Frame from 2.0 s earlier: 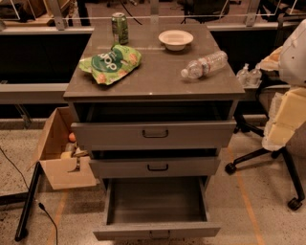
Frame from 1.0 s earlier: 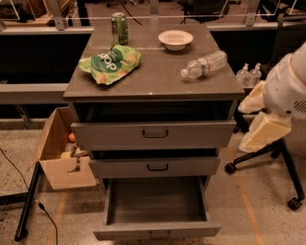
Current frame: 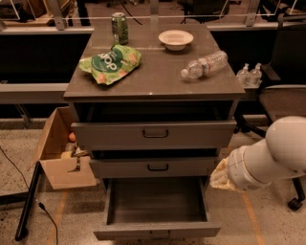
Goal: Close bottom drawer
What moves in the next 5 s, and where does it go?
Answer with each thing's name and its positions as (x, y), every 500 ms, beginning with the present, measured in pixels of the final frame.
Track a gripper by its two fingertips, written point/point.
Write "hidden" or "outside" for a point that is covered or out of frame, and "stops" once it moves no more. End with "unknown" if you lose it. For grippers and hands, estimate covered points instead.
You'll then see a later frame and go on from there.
robot gripper: (212, 177)/(211, 185) (211, 177)/(211, 185) (201, 188)/(200, 194) (186, 199)/(186, 205) (178, 209)/(177, 214) (177, 211)/(176, 216) (175, 206)/(175, 211) (182, 206)/(182, 211) (191, 208)/(191, 212) (196, 215)/(196, 220) (200, 224)/(199, 229)

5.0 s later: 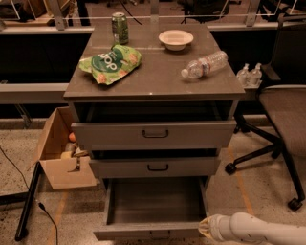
gray bottom drawer: (156, 211) (156, 211) (156, 211) (156, 210) (156, 210) (156, 209) (156, 204) (156, 197) (156, 192) (155, 188) (155, 186)
robot gripper: (200, 224)/(199, 229) (199, 229)/(198, 234) (198, 234)/(197, 238) (198, 233)/(197, 237) (198, 232)/(197, 236) (197, 229)/(196, 232) (195, 221)/(193, 224) (191, 209)/(189, 212) (188, 200)/(186, 203) (187, 193)/(185, 196) (185, 189)/(184, 192)

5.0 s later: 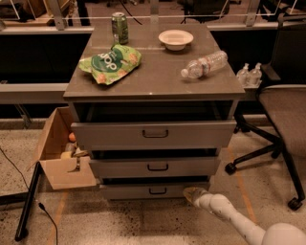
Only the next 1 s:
robot gripper: (185, 189)/(184, 192) (190, 193)/(188, 197) (196, 200)/(194, 203)

